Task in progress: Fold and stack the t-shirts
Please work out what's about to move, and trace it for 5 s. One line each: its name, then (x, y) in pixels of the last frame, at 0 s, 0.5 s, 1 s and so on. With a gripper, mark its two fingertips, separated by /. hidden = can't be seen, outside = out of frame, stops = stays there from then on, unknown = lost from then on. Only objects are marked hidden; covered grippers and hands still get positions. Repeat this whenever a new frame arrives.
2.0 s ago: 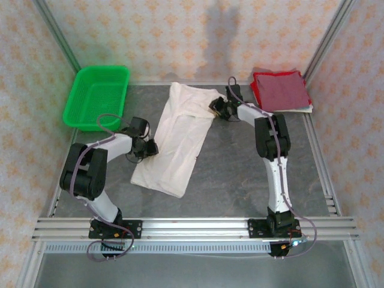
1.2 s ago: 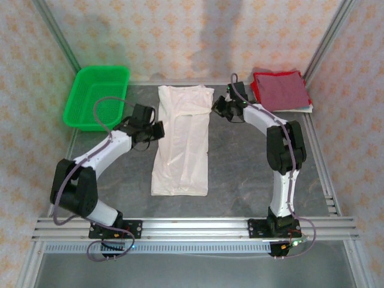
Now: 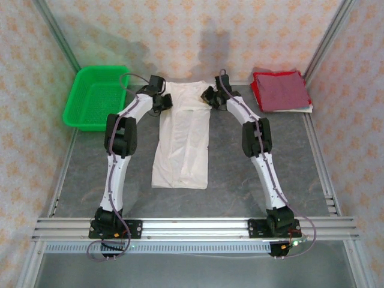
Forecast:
white t-shirt with red print: (183, 137) (184, 133) (185, 131) (185, 131) (185, 131) (186, 132) (188, 132) (188, 132) (187, 135) (186, 133) (185, 129)
robot's left gripper: (168, 106)/(168, 106) (168, 103)/(168, 103) (143, 129)/(156, 124) (145, 170)/(154, 167) (154, 174)/(159, 172) (158, 173)/(159, 172) (165, 174)/(165, 174) (167, 175)/(167, 175) (164, 176)/(164, 176) (163, 189)/(163, 189) (163, 161)/(163, 161)
robot's right gripper: (202, 98)/(203, 98) (205, 88)/(209, 92) (205, 133)/(210, 137) (203, 159)/(208, 162) (200, 160)/(204, 164) (201, 163)/(205, 167) (206, 174)/(211, 178) (205, 174)/(209, 178) (207, 176)/(207, 176) (213, 180)/(213, 180) (210, 156)/(210, 156)

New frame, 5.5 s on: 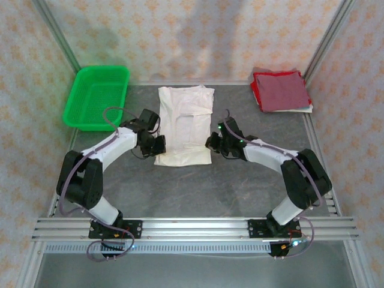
robot's left gripper: (163, 152)/(163, 152) (165, 140)/(165, 140) (164, 129)/(167, 129) (152, 124)/(158, 123) (166, 126)/(170, 125) (161, 120)/(165, 119) (167, 127)/(170, 126) (165, 153)/(167, 152) (157, 149)/(161, 147) (160, 155)/(166, 153) (162, 153)/(163, 153)
robot's right gripper: (208, 144)/(208, 144) (208, 134)/(208, 134) (207, 125)/(208, 126) (209, 115)/(212, 117) (200, 128)/(201, 129) (201, 124)/(202, 124) (198, 123)/(201, 125) (199, 145)/(201, 147) (201, 138)/(205, 140) (201, 138)/(205, 140) (207, 144)/(212, 147)

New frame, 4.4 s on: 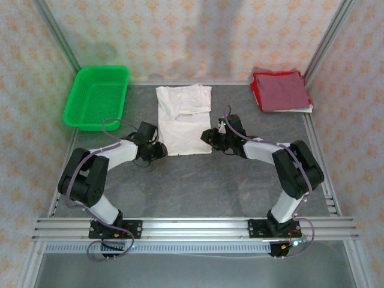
white t-shirt with red print: (184, 120) (184, 120) (184, 120) (184, 120) (183, 126) (182, 138) (181, 142) (181, 135) (180, 129) (180, 127) (180, 126)
robot's left gripper: (159, 155)/(165, 153) (162, 154)/(164, 153) (162, 153)/(162, 153) (162, 152)/(162, 152) (159, 153)/(159, 153) (158, 181)/(158, 181) (156, 159)/(156, 159) (156, 135)/(156, 135) (153, 114)/(159, 112) (152, 114)/(160, 111) (160, 122)/(167, 120)
robot's right gripper: (201, 138)/(205, 140) (206, 143)/(211, 146) (207, 147)/(212, 150) (202, 146)/(206, 149) (206, 151)/(206, 151) (206, 180)/(206, 180) (208, 147)/(208, 147) (205, 129)/(205, 129) (201, 114)/(204, 116) (201, 115)/(204, 117) (196, 125)/(198, 127)

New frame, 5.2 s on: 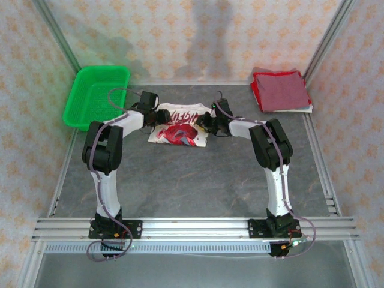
white t-shirt with red print: (181, 125) (181, 125) (181, 125) (180, 125) (181, 125) (183, 124) (186, 123) (212, 109) (256, 81) (264, 76) (277, 74)
robot's left gripper: (160, 120)/(168, 117) (159, 129)/(168, 127) (156, 138)/(164, 136) (160, 120)/(169, 119) (160, 131)/(168, 129) (160, 131)/(168, 129) (156, 131)/(167, 128) (146, 119)/(160, 115) (170, 122)/(184, 123) (177, 122)/(191, 125) (177, 124)/(191, 126)
robot's right gripper: (196, 123)/(198, 125) (194, 119)/(197, 122) (196, 132)/(199, 135) (204, 109)/(213, 114) (201, 121)/(211, 126) (192, 124)/(200, 127) (194, 124)/(195, 124) (224, 101)/(225, 101) (256, 73)/(257, 73) (271, 67)/(272, 67) (290, 64)/(291, 64)

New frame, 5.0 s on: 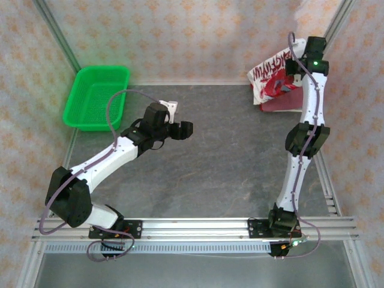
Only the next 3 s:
white t-shirt with red print: (277, 74) (282, 81) (288, 90) stops
robot's left gripper: (177, 124)/(191, 126) (175, 123)/(190, 125) (170, 122)/(187, 124) (135, 121)/(158, 120) (99, 141)/(121, 133) (107, 138)/(129, 133) (119, 137)/(140, 137)
robot's right gripper: (290, 64)/(290, 64) (301, 71)/(302, 71) (302, 87)/(323, 87) (280, 83)/(304, 88) (269, 140)/(291, 147) (267, 139)/(288, 146) (261, 135)/(281, 140)

